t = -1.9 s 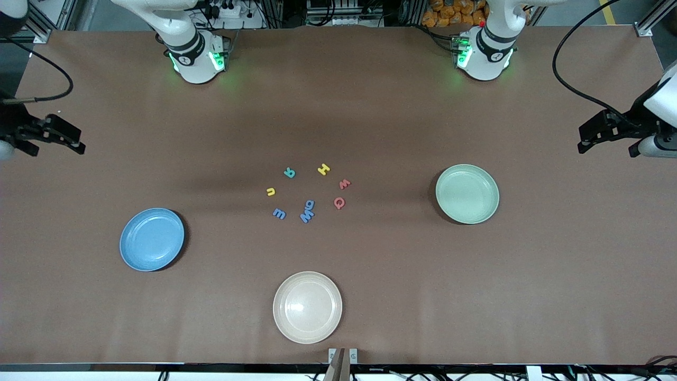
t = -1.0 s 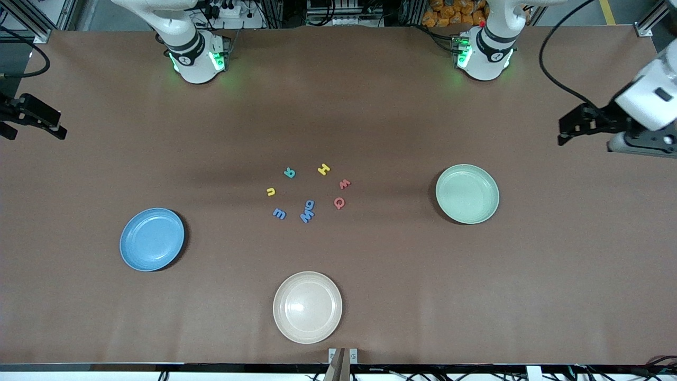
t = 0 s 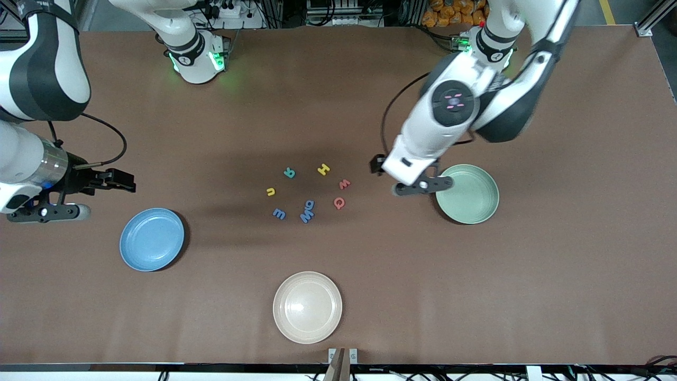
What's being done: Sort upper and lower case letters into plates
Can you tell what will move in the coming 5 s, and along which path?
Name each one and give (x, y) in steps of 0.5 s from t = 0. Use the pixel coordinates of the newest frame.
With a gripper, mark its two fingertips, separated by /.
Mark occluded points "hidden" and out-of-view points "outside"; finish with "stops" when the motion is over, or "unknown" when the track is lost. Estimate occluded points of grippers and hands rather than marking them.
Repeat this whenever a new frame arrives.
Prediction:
robot's left gripper: (378, 173)/(411, 168) (333, 183)/(356, 165) (319, 187)/(332, 165) (315, 186)/(327, 164) (317, 185)/(327, 166) (318, 181)/(323, 172) (341, 189)/(348, 180) (388, 187)/(399, 181) (432, 188)/(444, 187) (454, 192)/(470, 193) (418, 190)/(445, 184)
robot's right gripper: (96, 191)/(133, 189) (83, 196)/(118, 196) (95, 194)/(127, 197) (71, 194)/(104, 199) (78, 195)/(109, 204) (135, 211)/(162, 228) (193, 218)/(212, 241) (232, 213)/(250, 235) (244, 210)/(260, 232) (271, 198)/(288, 218) (291, 195)/(313, 209)

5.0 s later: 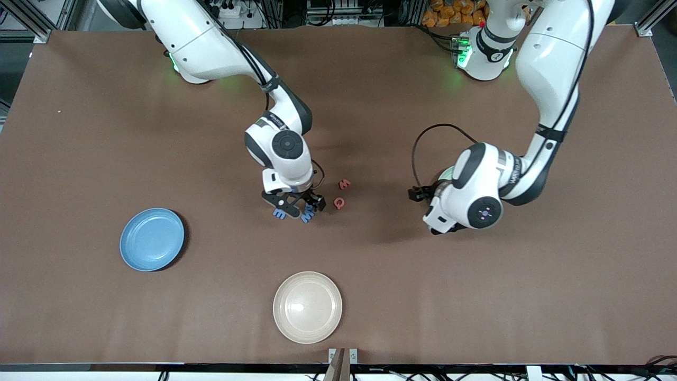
robot's left gripper: (414, 190)/(441, 183) (368, 195)/(392, 182) (365, 201)/(387, 186) (361, 201)/(384, 186) (360, 201)/(383, 186) (357, 200)/(380, 186) (343, 202)/(366, 189) (330, 207)/(355, 198) (329, 205)/(349, 199) stops
robot's right gripper: (293, 194)/(315, 207) (299, 192)/(324, 201) (295, 195)/(320, 203) (295, 198)/(320, 205) (296, 200)/(319, 206) (305, 205)/(312, 207) (288, 214)/(296, 217) (210, 220)/(217, 225) (146, 220)/(153, 225) (139, 230)/(150, 237) (140, 232)/(164, 249)

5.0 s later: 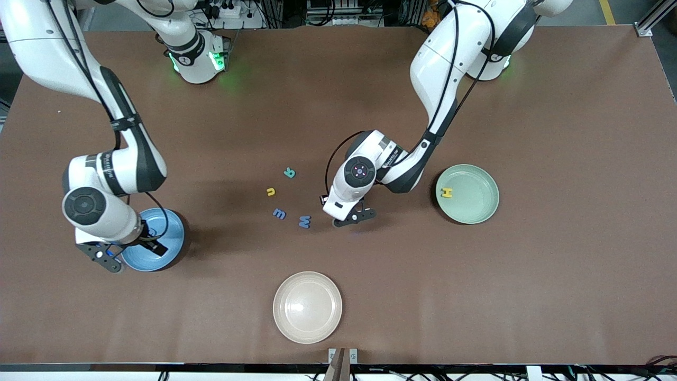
robot's left gripper: (332, 203)/(343, 200) (333, 203)/(344, 200) (333, 204)/(344, 201) (333, 204)/(344, 201) (333, 204)/(344, 201) (335, 205)/(346, 202) (347, 210)/(357, 207) (381, 209)/(392, 206) (456, 192)/(468, 194) (471, 193)/(485, 196) (444, 190)/(473, 194)
robot's right gripper: (135, 232)/(159, 249) (193, 222)/(214, 241) (226, 206)/(240, 228) (254, 194)/(268, 216) (263, 185)/(275, 207) (264, 178)/(275, 200) (260, 181)/(272, 203) (260, 183)/(269, 206) (263, 181)/(272, 204) stops

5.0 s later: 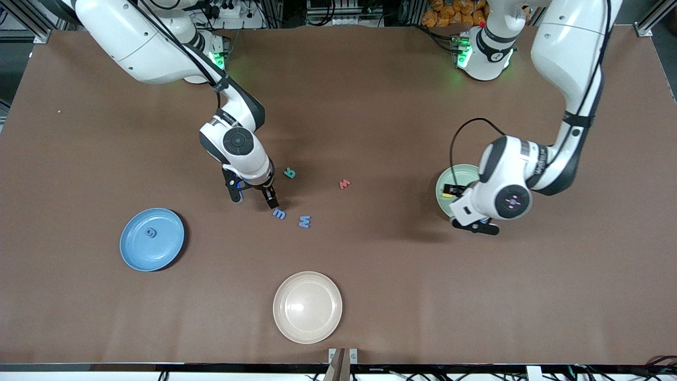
robot's left gripper: (451, 190)/(479, 195) (385, 190)/(415, 188) (373, 200)/(401, 196) (366, 201)/(394, 198) (363, 202)/(391, 198) (357, 203)/(385, 201) (342, 206)/(369, 205) (317, 201)/(345, 203) (302, 206)/(330, 213) (296, 215)/(321, 228) (295, 217)/(317, 234)
robot's right gripper: (265, 180)/(274, 203) (266, 183)/(273, 201) (269, 190)/(271, 196) (251, 207)/(254, 213) (192, 232)/(196, 238) (130, 244)/(136, 251) (124, 238)/(143, 259) (130, 236)/(148, 259) (137, 240)/(149, 265) (132, 247)/(141, 274) (108, 249)/(113, 277)

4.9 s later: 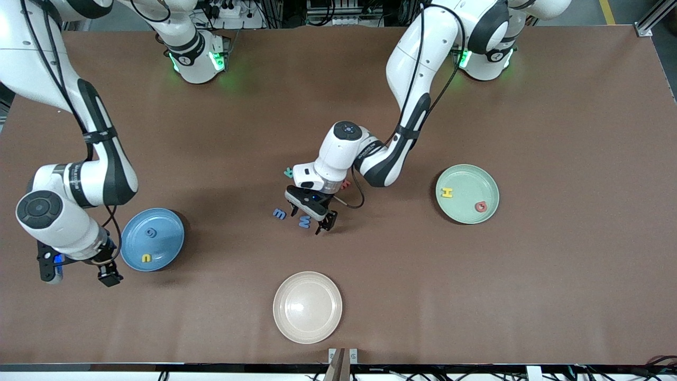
robot's left gripper: (293, 216)/(316, 233) (298, 219)/(319, 234) (300, 223)/(314, 234) (300, 224)/(314, 234) (301, 225)/(312, 233) (300, 224)/(311, 232) (317, 228)/(329, 236) (381, 229)/(393, 239) (436, 204)/(447, 214) (463, 179)/(476, 191) (452, 176)/(476, 192)
robot's right gripper: (112, 250)/(118, 278) (107, 251)/(112, 280) (108, 251)/(113, 280) (108, 251)/(113, 280) (108, 251)/(113, 280) (122, 257)/(129, 284) (148, 258)/(159, 284) (197, 247)/(223, 262) (263, 224)/(293, 220) (299, 196)/(326, 205) (328, 183)/(349, 199)

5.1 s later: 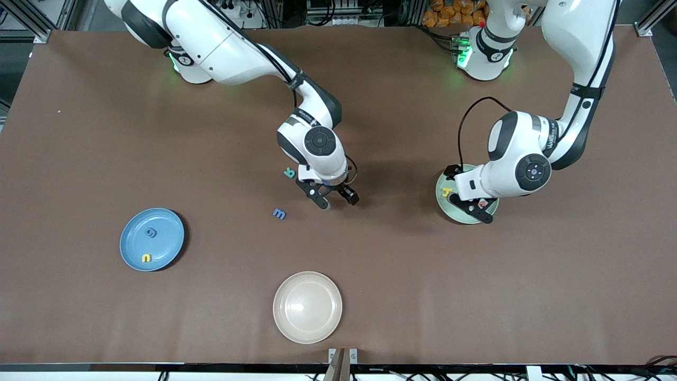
red letter w: hidden hidden (344, 183) (344, 183) (344, 184) (343, 189) (338, 199) hidden hidden hidden hidden
robot's left gripper: (448, 179)/(473, 193) (427, 181)/(454, 193) (408, 180)/(436, 190) (409, 180)/(437, 191) (410, 181)/(437, 191) (410, 181)/(438, 191) (410, 181)/(438, 191) (404, 184)/(432, 194) (360, 198)/(386, 212) (304, 194)/(329, 209) (284, 170)/(308, 181)
robot's right gripper: (331, 182)/(349, 199) (335, 178)/(348, 199) (338, 171)/(352, 191) (336, 174)/(351, 193) (341, 177)/(351, 189) (343, 181)/(349, 188) (336, 196)/(341, 202) (297, 208)/(303, 214) (223, 224)/(229, 230) (154, 222)/(160, 228) (134, 223)/(143, 234)

